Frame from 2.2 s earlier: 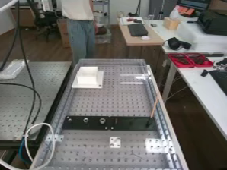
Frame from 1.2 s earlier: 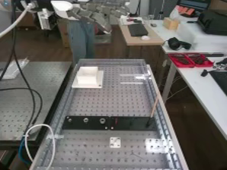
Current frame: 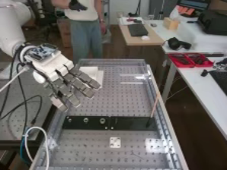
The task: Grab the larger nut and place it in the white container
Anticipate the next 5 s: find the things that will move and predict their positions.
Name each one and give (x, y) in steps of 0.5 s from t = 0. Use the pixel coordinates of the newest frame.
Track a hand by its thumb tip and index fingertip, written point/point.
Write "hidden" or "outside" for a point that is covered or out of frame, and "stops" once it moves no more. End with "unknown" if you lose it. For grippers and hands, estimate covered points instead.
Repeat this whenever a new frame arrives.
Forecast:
five-fingered robot hand: (84, 78)/(98, 88) (85, 87)/(92, 98) (86, 96)/(86, 109) (85, 103)/(84, 114) (84, 109)/(83, 118) (86, 112)/(86, 121) (86, 114)/(86, 122) (87, 115)/(86, 123) (87, 115)/(86, 124) stops
human hand in black glove on the left: (84, 6)/(87, 9) (85, 10)/(88, 13) (85, 14)/(89, 17) (86, 17)/(88, 20) (86, 19)/(88, 22) (87, 20)/(89, 24) (88, 21)/(89, 25) (89, 22)/(89, 25) stops
bare human hand on the right: (102, 31)/(104, 35) (104, 31)/(106, 34) (107, 30)/(108, 33) (107, 31)/(109, 34) (108, 31)/(109, 34) stops

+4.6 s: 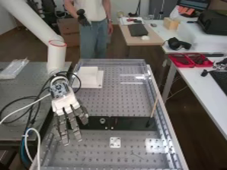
five-fingered robot hand: (87, 116)/(86, 124) (87, 117)/(85, 125) (87, 118)/(85, 125) (93, 104)/(94, 109) (100, 90)/(102, 93) (102, 78)/(106, 78) (99, 69)/(104, 67) (97, 65)/(102, 61) (97, 66)/(104, 62) (100, 60)/(110, 57) (110, 34)/(126, 32)
human hand in black glove on the left: (89, 22)/(90, 26) (89, 23)/(90, 26) (89, 23)/(90, 26) (89, 18)/(90, 21) (88, 13)/(91, 15) (87, 10)/(90, 11) (85, 9)/(88, 10) (84, 9)/(86, 10) (84, 9)/(87, 10) (85, 2)/(90, 3) outside
bare human hand on the right: (109, 32)/(110, 35) (109, 32)/(110, 35) (109, 32)/(110, 35) (105, 33)/(106, 36) (101, 33)/(102, 36) (96, 33)/(98, 36) (90, 31)/(92, 34) (88, 31)/(89, 34) (89, 31)/(91, 34) (97, 29)/(100, 31) (123, 25)/(129, 26)

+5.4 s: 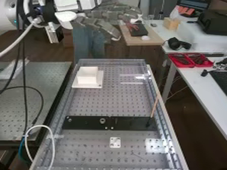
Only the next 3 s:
five-fingered robot hand: (119, 18)/(138, 11) (121, 21)/(140, 16) (122, 26)/(142, 21) (121, 28)/(141, 23) (120, 27)/(139, 23) (120, 26)/(138, 22) (119, 25)/(137, 21)

